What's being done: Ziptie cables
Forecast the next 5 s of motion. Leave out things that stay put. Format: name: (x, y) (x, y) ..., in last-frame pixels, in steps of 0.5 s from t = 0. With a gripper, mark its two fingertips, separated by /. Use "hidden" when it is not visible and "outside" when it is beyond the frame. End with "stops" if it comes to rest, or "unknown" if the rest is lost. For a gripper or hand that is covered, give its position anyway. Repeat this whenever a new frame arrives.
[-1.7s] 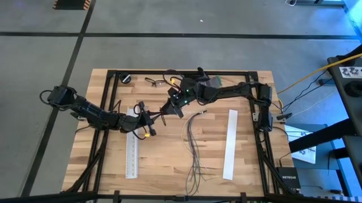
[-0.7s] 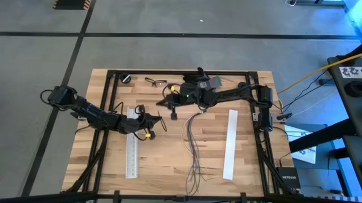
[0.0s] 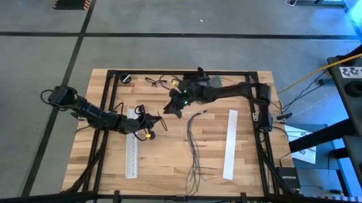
robot's right gripper: (164, 111)/(164, 109) (159, 114)/(159, 111) (157, 117)/(158, 114) (156, 116)/(156, 116) (154, 110)/(154, 110) (161, 93)/(161, 93) (164, 113)/(164, 109) (161, 112)/(160, 107) (163, 118)/(163, 113) (159, 124)/(158, 120) (158, 125)/(158, 124)

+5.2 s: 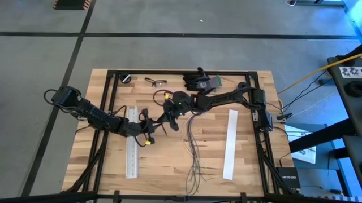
black zip tie: (163, 127) (162, 117) (163, 112) stops
robot's right gripper: (157, 122)/(157, 122) (159, 98)/(159, 98) (165, 96)/(165, 94) (193, 109)/(193, 102) (202, 116)/(203, 110) (197, 117)/(201, 114) (189, 116)/(194, 113) (188, 113)/(192, 109) (186, 113)/(191, 109) (184, 114)/(185, 114) (181, 123)/(181, 123)

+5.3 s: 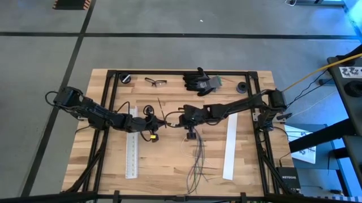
robot's right gripper: (179, 126)/(179, 126) (175, 131)/(175, 131) (175, 130)/(175, 130) (175, 128)/(175, 128) (180, 132)/(180, 132) (176, 126)/(176, 126) (180, 128)/(180, 128) (178, 126)/(178, 126) (175, 125)/(175, 125) (172, 125)/(172, 125) (165, 126)/(165, 126)

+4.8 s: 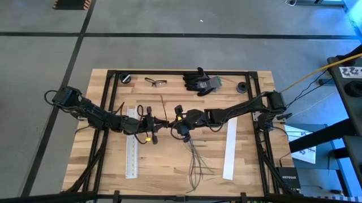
bundle of cables: (193, 151) (192, 150) (192, 149) (192, 149) (192, 149) (191, 148) (189, 147) (184, 144) (182, 143) (183, 137) (182, 137)
robot's right gripper: (167, 126)/(167, 126) (167, 123)/(167, 122) (177, 126)/(178, 119) (160, 132)/(163, 128) (163, 124)/(167, 121) (160, 128)/(162, 125) (160, 132)/(160, 132) (158, 145)/(158, 144) (160, 145)/(160, 145) (162, 152)/(162, 152) (171, 150)/(172, 142)

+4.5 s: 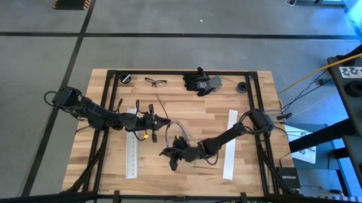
black zip tie: (165, 111) (164, 114) (164, 118) (164, 121) (164, 119) (163, 122) (161, 123) (160, 122) (159, 122) (160, 124) (161, 125)
bundle of cables: (183, 137) (182, 137) (180, 137) (179, 138) (179, 138) (178, 138) (177, 138) stops
robot's left gripper: (171, 120)/(171, 120) (170, 125)/(170, 125) (168, 135)/(168, 135) (168, 135)/(168, 135) (168, 135)/(168, 135) (166, 139)/(166, 139) (165, 138)/(165, 138) (166, 138)/(166, 138) (166, 138)/(166, 138) (166, 138)/(166, 138) (165, 143)/(165, 143)
robot's right gripper: (162, 152)/(162, 152) (171, 150)/(172, 142) (172, 131)/(173, 124) (167, 135)/(166, 129) (165, 135)/(165, 133) (163, 123)/(163, 123) (171, 117)/(171, 116) (164, 134)/(164, 129) (162, 137)/(161, 134) (161, 130)/(161, 130) (168, 108)/(168, 108)

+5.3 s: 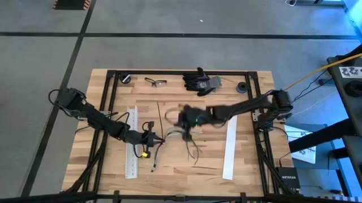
black zip tie: (161, 121) (154, 123) (153, 122) (155, 122) (157, 122) (159, 123) (160, 122) (162, 122) (166, 123) (164, 125) (163, 126)
robot's left gripper: (165, 141)/(165, 141) (160, 137)/(160, 141) (160, 134)/(160, 141) (161, 133)/(161, 140) (160, 132)/(161, 138) (156, 131)/(158, 136) (160, 132)/(162, 137) (163, 131)/(164, 134) (164, 130)/(164, 130) stops
robot's right gripper: (175, 124)/(175, 124) (169, 135)/(169, 135) (162, 139)/(162, 138) (158, 139)/(158, 139) (163, 140)/(163, 139) (167, 134)/(167, 134) (167, 137)/(167, 137) (167, 137)/(167, 137) (168, 133)/(168, 133) (168, 129)/(168, 129) (157, 135)/(157, 134)

